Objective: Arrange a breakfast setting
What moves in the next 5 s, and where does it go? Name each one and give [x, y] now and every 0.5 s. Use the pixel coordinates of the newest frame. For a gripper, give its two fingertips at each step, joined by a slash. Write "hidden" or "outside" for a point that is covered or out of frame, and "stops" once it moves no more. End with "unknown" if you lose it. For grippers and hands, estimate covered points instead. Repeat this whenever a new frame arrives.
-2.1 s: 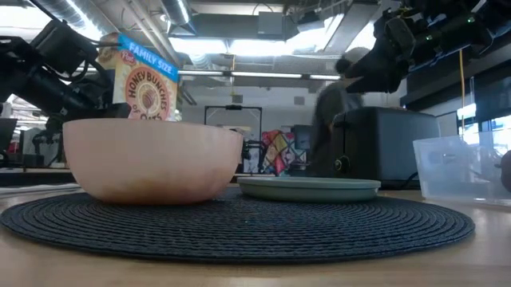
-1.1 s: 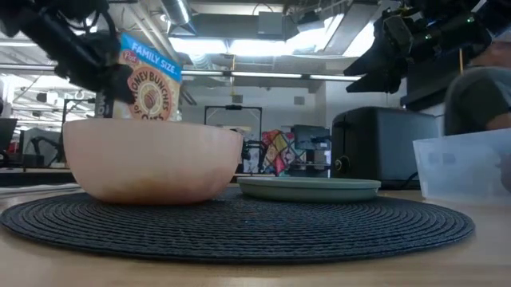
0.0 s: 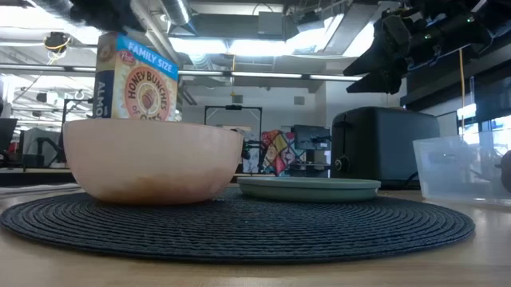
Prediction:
robot's left gripper: [131, 35]/[148, 33] [174, 23]/[181, 18] [204, 43]/[208, 37] [208, 44]/[218, 39] [213, 52]/[223, 50] [214, 65]/[225, 65] [212, 71]/[223, 76] [212, 67]/[229, 67] [212, 69]/[228, 69] [210, 72]/[226, 72] [209, 72]/[226, 72]
robot's right gripper: [343, 74]/[346, 90] [340, 44]/[341, 65] [342, 78]/[346, 99] [348, 60]/[362, 66] [382, 79]/[385, 80] [394, 96]/[388, 96] [398, 95]/[389, 97] [405, 95]/[394, 96] [395, 97]/[384, 99] [402, 108]/[390, 109] [403, 113]/[391, 113]

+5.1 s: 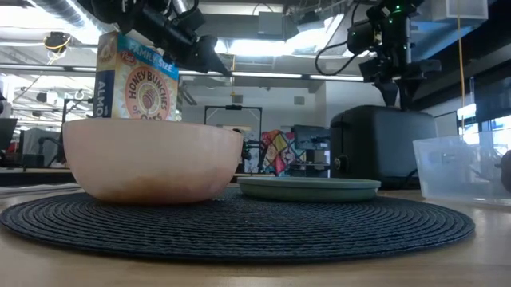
slice of bread: hidden hidden hidden hidden hidden hidden hidden hidden [390, 107] [370, 73] [319, 41]
robot's left gripper: [209, 72]/[226, 72] [209, 72]/[226, 72] [207, 73]/[223, 74] [207, 73]/[223, 74] [208, 80]/[225, 80] [209, 78]/[227, 78] [209, 78]/[227, 78] [209, 78]/[227, 78] [213, 77]/[229, 76] [252, 64]/[262, 53] [292, 48]/[300, 33]
robot's right gripper: [402, 112]/[391, 112] [402, 106]/[391, 107] [394, 107]/[385, 107] [393, 113]/[387, 112] [394, 113]/[389, 112] [395, 117]/[390, 116] [395, 117]/[390, 116] [394, 117]/[392, 117] [390, 95]/[388, 94] [372, 63]/[371, 63] [328, 32]/[327, 33]

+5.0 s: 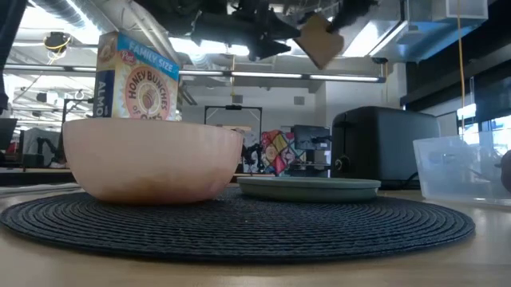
slice of bread: [319, 41] [306, 25] [303, 24] [303, 39] [291, 71] [279, 104] [277, 117] [282, 119] [287, 120] [286, 150] [278, 157]
pink bowl: [152, 160] [152, 160] [152, 160] [152, 160] [152, 160] [152, 160] [147, 160] [139, 159] [130, 159] stops
robot's left gripper: [292, 48]/[300, 33] [298, 40]/[307, 25] [292, 25]/[296, 16] [291, 42]/[292, 39] [269, 85]/[269, 82] [254, 110]/[255, 107] [247, 109]/[247, 106] [257, 100]/[258, 97] [268, 112]/[270, 109] [267, 137]/[268, 134] [259, 157]/[265, 147]
robot's right gripper: [328, 32]/[327, 33] [313, 14]/[313, 16] [312, 12]/[311, 14] [312, 3]/[311, 14] [319, 41]/[323, 53] [305, 31]/[307, 46] [297, 11]/[301, 28] [331, 3]/[340, 13] [366, 6]/[372, 16] [356, 10]/[361, 23] [354, 10]/[360, 25]

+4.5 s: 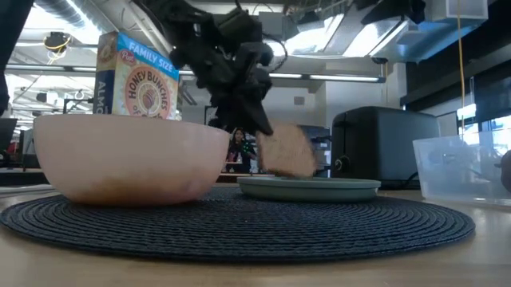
slice of bread: [286, 150] [278, 157] [274, 164] [269, 173] stops
translucent plastic bin: [474, 168] [474, 168] [474, 168] [474, 168] [474, 168] [474, 168] [474, 168] [474, 168] [480, 168] [485, 168] [491, 168]
robot's left gripper: [267, 137]/[268, 134] [259, 157]/[265, 147] [248, 144]/[257, 130] [243, 141]/[251, 129] [271, 68]/[279, 53] [274, 64]/[282, 47] [274, 64]/[282, 44] [273, 66]/[283, 42] [275, 65]/[286, 41] [272, 70]/[284, 49] [272, 72]/[283, 52]
robot's right gripper: [356, 10]/[361, 23] [354, 10]/[360, 25] [395, 47]/[408, 64] [409, 49]/[419, 64] [483, 47]/[489, 68] outside outside outside outside outside outside

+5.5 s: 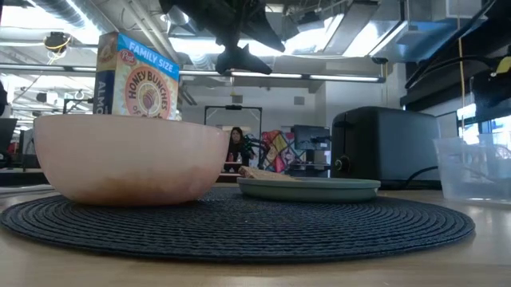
red apple: hidden hidden hidden hidden hidden hidden hidden [509, 163] [480, 107] [431, 50] [375, 26]
translucent plastic bin: [492, 168] [495, 168] [493, 168] [492, 168] [491, 168] [490, 168] [486, 168] [478, 168] [473, 168] stops
robot's left gripper: [271, 72]/[283, 52] [270, 73]/[282, 53] [267, 76]/[280, 58] [268, 75]/[281, 56] [267, 73]/[281, 55] [266, 76]/[279, 58] [264, 79]/[278, 63] [264, 79]/[278, 62] [279, 60]/[293, 38] outside outside
robot's right gripper: outside outside outside outside outside outside outside outside [451, 98]/[471, 108] [410, 50]/[415, 55] [359, 27]/[361, 26]

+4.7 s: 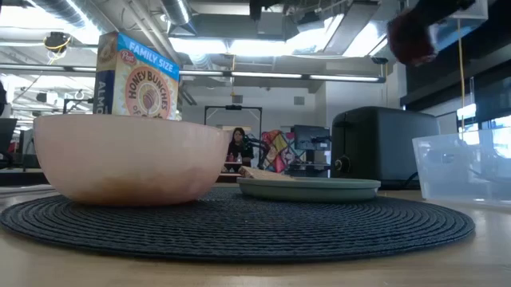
red apple: [411, 38] [365, 22] [349, 16] [349, 16] [349, 16] [344, 33] [332, 77] [320, 120] [344, 151] [337, 156] [336, 158]
robot's left gripper: outside outside outside outside outside outside [336, 9]/[337, 9] [324, 89]/[324, 88] [347, 116]/[347, 116] [335, 128]/[341, 123] [280, 66]/[287, 53]
robot's right gripper: [392, 40]/[394, 43] [346, 29]/[346, 24] [333, 18]/[337, 13] [332, 16]/[335, 12] [332, 15]/[334, 12] [330, 11]/[335, 15] [357, 27]/[361, 54] [366, 1]/[371, 36] outside/[372, 34] outside/[371, 34] [353, 7]/[367, 40]

